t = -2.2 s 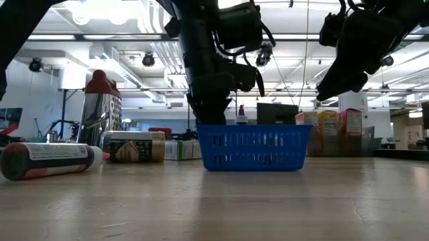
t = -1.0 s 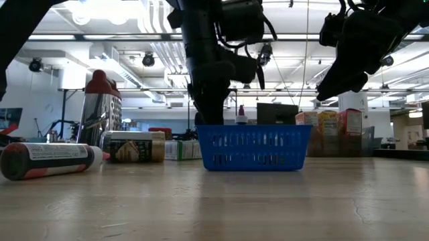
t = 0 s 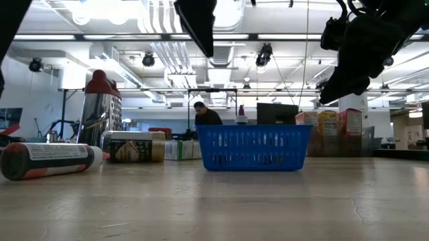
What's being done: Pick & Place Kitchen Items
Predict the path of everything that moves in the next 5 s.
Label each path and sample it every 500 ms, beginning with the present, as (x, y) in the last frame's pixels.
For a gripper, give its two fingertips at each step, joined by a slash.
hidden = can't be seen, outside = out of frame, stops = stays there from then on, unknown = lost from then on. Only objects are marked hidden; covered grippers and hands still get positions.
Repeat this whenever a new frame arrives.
robot's left gripper: (207, 58)/(207, 55) (192, 22)/(193, 20) (181, 20)/(181, 16) (172, 50)/(172, 46) (171, 55)/(172, 52) (178, 39)/(180, 35) (155, 73)/(159, 70) (152, 76)/(155, 71) (154, 96)/(154, 96) (160, 101)/(161, 103) (157, 115)/(157, 118)
robot's right gripper: (321, 99)/(321, 103) (320, 99)/(320, 102) (313, 93)/(313, 95) (300, 77)/(300, 81) (297, 75)/(297, 80) (298, 76)/(297, 82) (296, 74)/(296, 82) (295, 72)/(294, 77) (295, 73)/(295, 77) (296, 74)/(295, 78) (297, 76)/(297, 82)

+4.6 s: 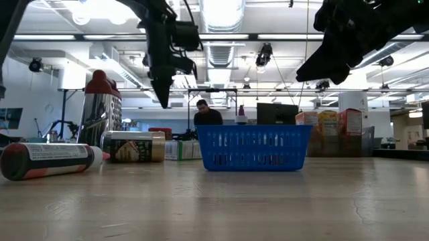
red-lidded spice container: (160, 143) (160, 143) (160, 143) (160, 143) (160, 141) (160, 139) (160, 137) (142, 94) (104, 40) (43, 10) hidden
robot's left gripper: (162, 104)/(162, 106) (157, 116)/(157, 119) (160, 122)/(159, 125) (159, 132)/(158, 135) (164, 132)/(164, 135) (161, 133)/(162, 135) (161, 129)/(164, 129) (146, 94)/(153, 91) (107, 44)/(118, 36) (64, 19)/(77, 8) outside/(2, 2)
robot's right gripper: (297, 76)/(297, 81) (297, 75)/(297, 82) (298, 75)/(297, 83) (298, 77)/(297, 82) (295, 79)/(295, 83) (294, 81)/(294, 83) (294, 80)/(294, 84) (298, 85)/(298, 89) (298, 86)/(298, 88) (299, 89)/(299, 91) (301, 91)/(301, 95)

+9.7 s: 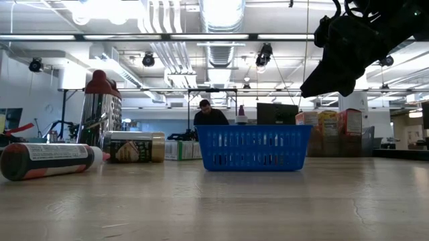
robot's left gripper: outside outside outside outside outside outside outside outside/(5, 46) (87, 26)/(101, 10) (151, 5)/outside (168, 29)/(181, 19)
robot's right gripper: (301, 92)/(302, 97) (301, 93)/(302, 96) (301, 92)/(301, 95) (301, 91)/(301, 96) (301, 91)/(301, 96) (301, 92)/(301, 96) (301, 92)/(301, 95) (301, 92)/(302, 96) (318, 91)/(318, 94) (348, 67)/(347, 67) (353, 56)/(353, 56)

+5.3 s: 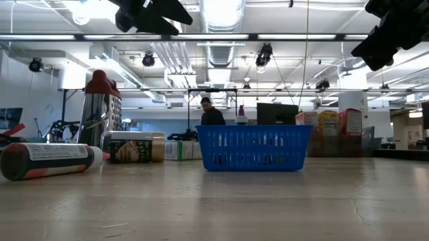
robot's left gripper: (177, 31)/(189, 22) (177, 30)/(189, 22) (179, 19)/(191, 10) (173, 33)/(184, 31) (156, 71)/(159, 75) (154, 83)/(160, 88) (166, 86)/(180, 88) (174, 87)/(187, 86) (175, 84)/(190, 84) (174, 83)/(190, 84) (177, 82)/(193, 82)
robot's right gripper: (353, 56)/(353, 56) (353, 56)/(353, 56) (353, 56)/(353, 56) (353, 56)/(353, 56) (353, 56)/(353, 56) (353, 56)/(353, 56) (353, 56)/(353, 56) (353, 56)/(353, 56) (358, 55)/(358, 55) (355, 53)/(355, 53) (337, 63)/(337, 63)

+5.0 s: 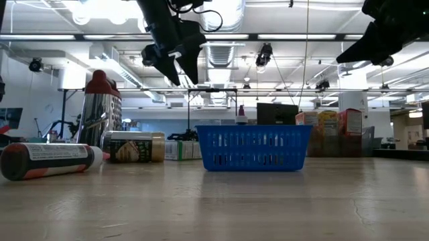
robot's left gripper: (177, 82)/(193, 82) (178, 85)/(193, 83) (173, 91)/(195, 87) (168, 116)/(189, 117) (164, 131)/(184, 132) (174, 128)/(193, 129) (170, 129)/(189, 131) (163, 132)/(183, 137) (162, 139)/(182, 143) (163, 151)/(183, 155) (166, 151)/(185, 156)

